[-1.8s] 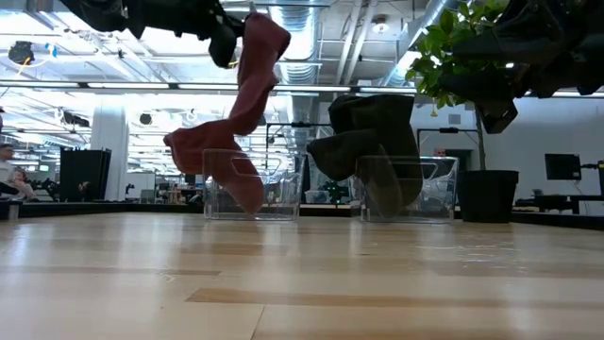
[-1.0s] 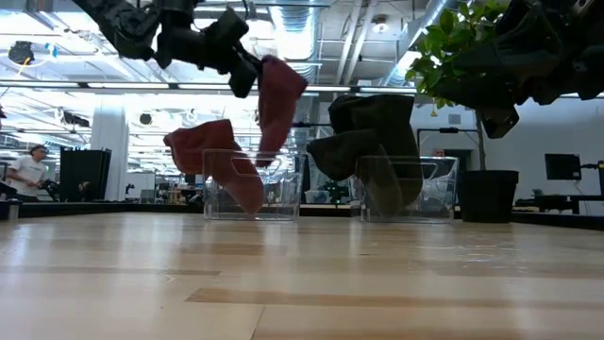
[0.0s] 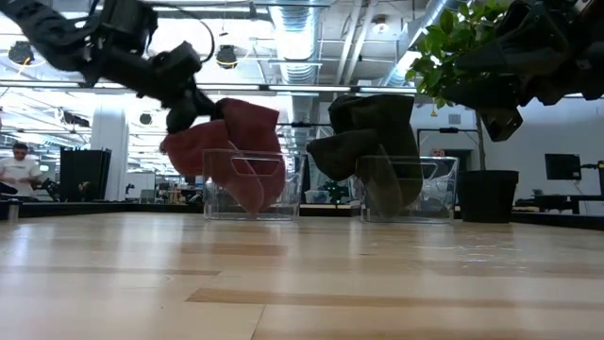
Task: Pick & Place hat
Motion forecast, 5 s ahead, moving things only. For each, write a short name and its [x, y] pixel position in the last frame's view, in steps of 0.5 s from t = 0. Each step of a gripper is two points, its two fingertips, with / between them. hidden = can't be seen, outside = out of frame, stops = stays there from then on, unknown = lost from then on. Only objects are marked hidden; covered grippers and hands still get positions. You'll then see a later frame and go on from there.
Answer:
red sock: [254, 148] [251, 153] [248, 157] stops
robot's left gripper: [221, 108]/[221, 110] [211, 130]/[211, 132] [208, 129]/[208, 131] [202, 124]/[201, 126] [194, 126]/[194, 128] [192, 118]/[192, 130] [189, 92]/[191, 103] [185, 49]/[177, 42] outside outside outside
robot's right gripper: [454, 69]/[442, 94] [453, 67]/[441, 91] [454, 68]/[441, 92] [454, 69]/[441, 93] [454, 69]/[441, 93] [454, 69]/[441, 94] [454, 69]/[441, 94] [455, 70]/[442, 95] [445, 45]/[434, 74] outside outside/[544, 18]

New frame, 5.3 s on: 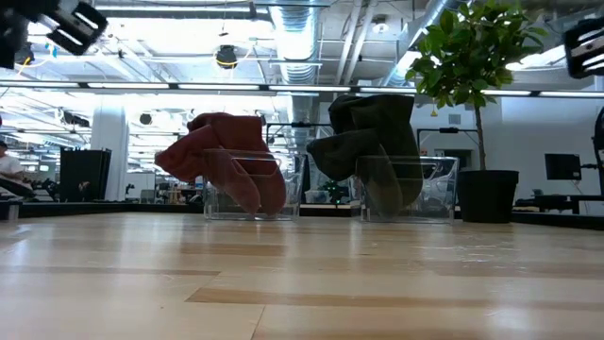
robot's left gripper: outside outside [137, 44]/[117, 29] [143, 48]/[125, 32] stops
robot's right gripper: outside outside [522, 80]/[496, 95] [504, 90]/[482, 104] stops

